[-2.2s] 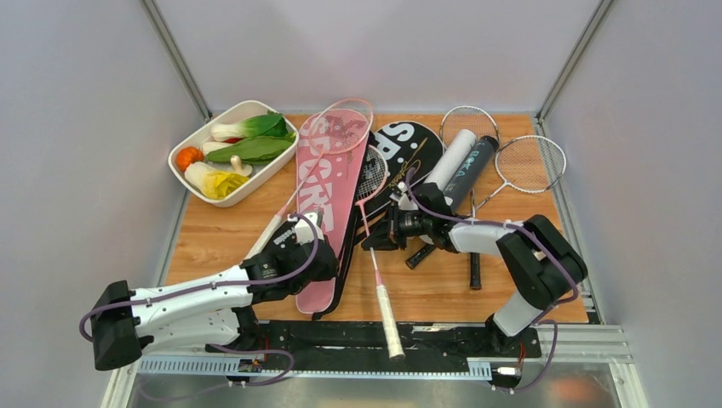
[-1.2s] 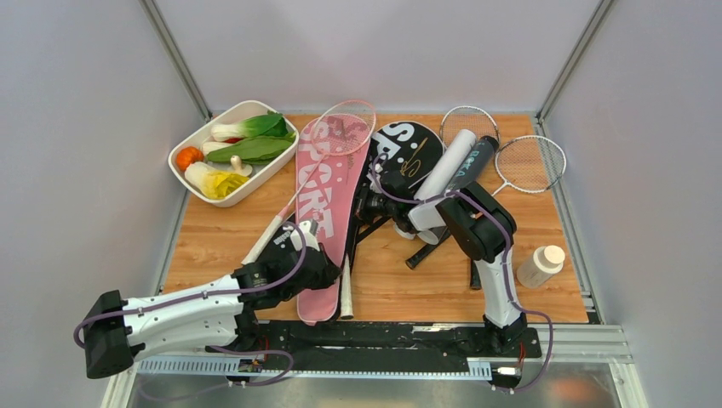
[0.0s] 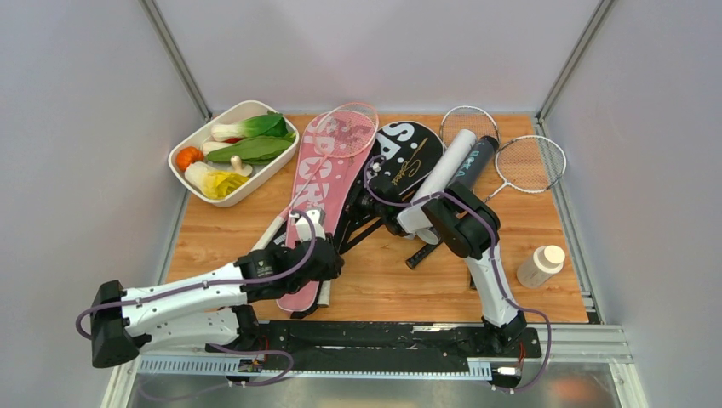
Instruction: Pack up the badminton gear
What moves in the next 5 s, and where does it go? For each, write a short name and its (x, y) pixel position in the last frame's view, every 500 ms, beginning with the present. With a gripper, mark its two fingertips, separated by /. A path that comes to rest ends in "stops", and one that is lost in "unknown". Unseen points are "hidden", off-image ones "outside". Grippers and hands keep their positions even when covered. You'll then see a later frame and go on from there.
robot's left gripper: (334, 260)/(342, 259) (316, 257)/(334, 261) (321, 256)/(321, 256) (320, 260)/(320, 260) (328, 259)/(337, 259) (281, 209)/(299, 209) (270, 211)/(286, 215) (272, 220)/(284, 224) (283, 223)/(283, 223) (288, 217)/(288, 217) (302, 228)/(302, 228)
robot's right gripper: (329, 205)/(331, 207) (328, 206)/(335, 213) (326, 232)/(327, 234) (317, 231)/(317, 231) (320, 229)/(326, 234) (337, 229)/(356, 237) (352, 208)/(375, 211) (366, 206)/(391, 208) (370, 204)/(393, 208) (350, 190)/(370, 199) (318, 186)/(333, 195)

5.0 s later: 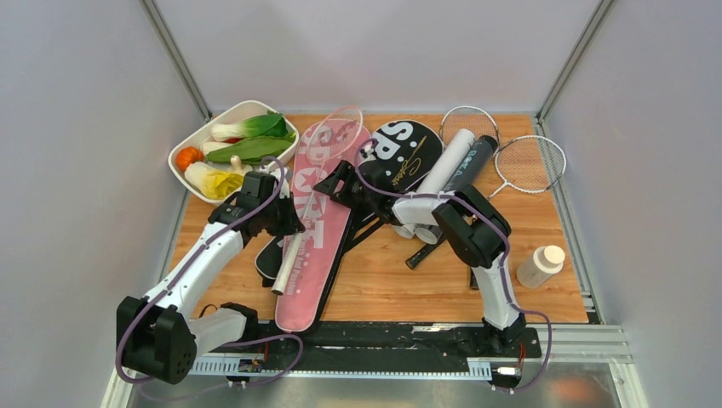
pink badminton racket: (310, 194) (319, 194) (346, 194) (392, 204) (413, 211) (416, 213) (416, 218) (409, 238) (393, 267) (377, 275) (357, 268)
robot's left gripper: (302, 228)/(302, 228) (310, 232)/(310, 232) (302, 219)/(317, 220) (326, 239)/(342, 245) (332, 245)/(347, 254) (332, 245)/(335, 247) (340, 241)/(340, 241) (343, 227)/(343, 227) (344, 229)/(344, 229) (343, 231)/(343, 231) (343, 240)/(343, 240)
robot's right gripper: (316, 186)/(331, 195) (313, 186)/(316, 188) (335, 191)/(335, 191) (378, 203)/(378, 204) (399, 215)/(400, 216) (401, 217)/(401, 217) (400, 219)/(401, 219) (395, 238)/(395, 238) (378, 258)/(378, 258) (363, 273)/(363, 273) (336, 249)/(336, 250)

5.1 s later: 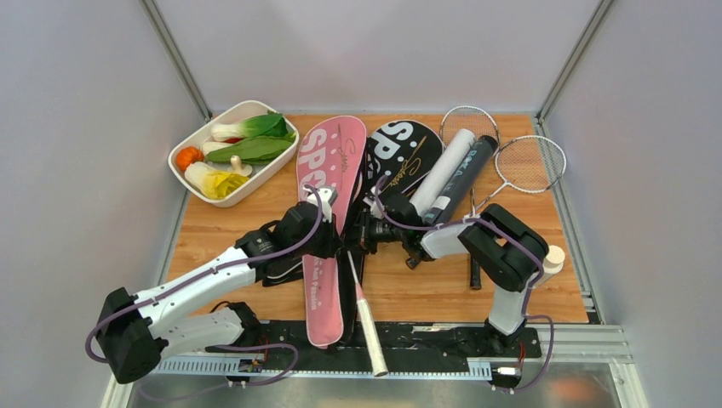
pink badminton racket: (353, 266) (344, 254) (338, 244) hidden hidden (361, 229) (357, 230) (355, 231) hidden hidden hidden
pink racket bag: (333, 219) (332, 222) (331, 225) (331, 227) (339, 228) (357, 229) (361, 226) (360, 226) (361, 227) (359, 226) (356, 220)
robot's right gripper: (333, 247)/(334, 247) (322, 230)/(322, 231) (323, 224)/(323, 224) (316, 219)/(316, 220) (317, 216)/(331, 223) (338, 221)/(355, 228) (352, 234)/(361, 237) (361, 223)/(381, 227) (382, 204)/(406, 213) (372, 202)/(390, 209) (376, 201)/(376, 201)

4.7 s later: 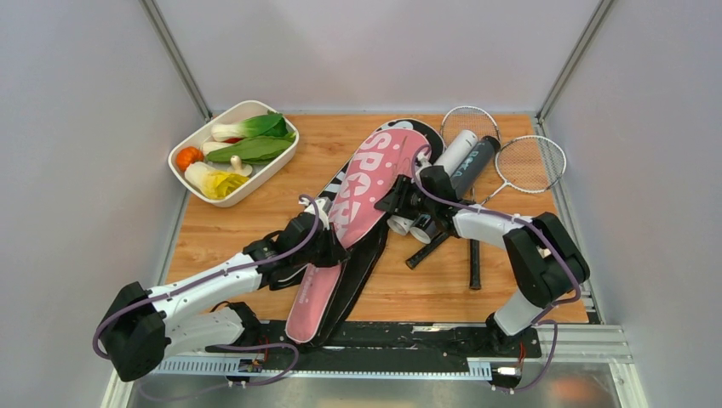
pink racket bag: (359, 225) (355, 218) (351, 149) (355, 159) (346, 191) (342, 178) (360, 224) (356, 238) (355, 240) (355, 244) (356, 247)
white racket with black grip: (472, 194) (472, 194) (472, 194) (472, 194) (472, 194) (474, 193) (489, 192) stops
robot's left gripper: (347, 254)/(347, 254) (331, 227)/(351, 226) (265, 146)/(289, 137) (237, 128)/(257, 112) (212, 129)/(230, 109) (197, 124)/(215, 100) (224, 210)/(242, 187) (240, 237)/(254, 217) (243, 254)/(255, 235) (250, 262)/(261, 242) (257, 252)/(258, 249)
robot's right gripper: (376, 205)/(385, 208) (371, 190)/(371, 190) (358, 143)/(358, 143) (364, 149)/(365, 149) (353, 182)/(353, 182) (351, 177)/(351, 177) (355, 228)/(355, 228) (351, 252)/(351, 251) (350, 259)/(350, 257) (350, 264)/(350, 264) (350, 267)/(351, 266)

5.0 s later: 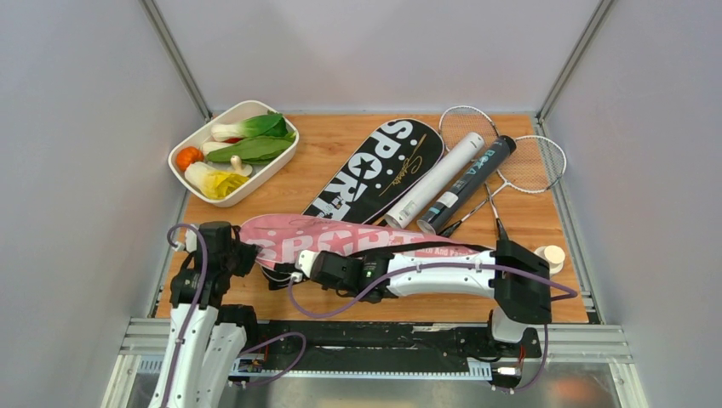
robot's right gripper: (350, 268)/(350, 265) (312, 275)/(321, 251) (306, 263)/(309, 254) (302, 264)/(311, 246) (308, 275)/(324, 267) (286, 289)/(302, 281) (279, 278)/(296, 268) (283, 273)/(297, 265) (290, 266)/(291, 266) (315, 265)/(315, 265) (329, 273)/(334, 269)

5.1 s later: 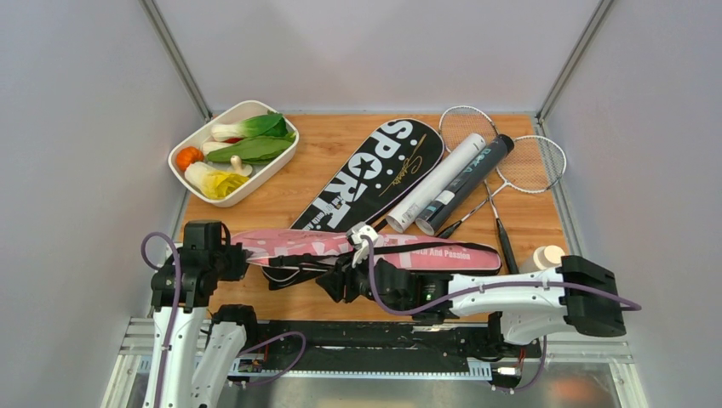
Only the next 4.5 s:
pink racket bag: (360, 252) (360, 254) (360, 254) (360, 254) (352, 239) (341, 221) (339, 214) (340, 210) stops
robot's left gripper: (249, 254)/(249, 254) (250, 257)/(250, 257) (253, 261)/(253, 261) (254, 259)/(254, 259) (242, 244)/(242, 244) (237, 201)/(237, 201) (240, 173)/(240, 173) (241, 185)/(241, 185) stops
robot's right gripper: (318, 279)/(326, 273) (293, 280)/(306, 273) (291, 274)/(304, 267) (299, 266)/(299, 266) (354, 263)/(354, 263) (430, 245)/(430, 245) (434, 236)/(438, 236) (399, 252)/(414, 247) (391, 259)/(405, 250) (396, 252)/(396, 252)

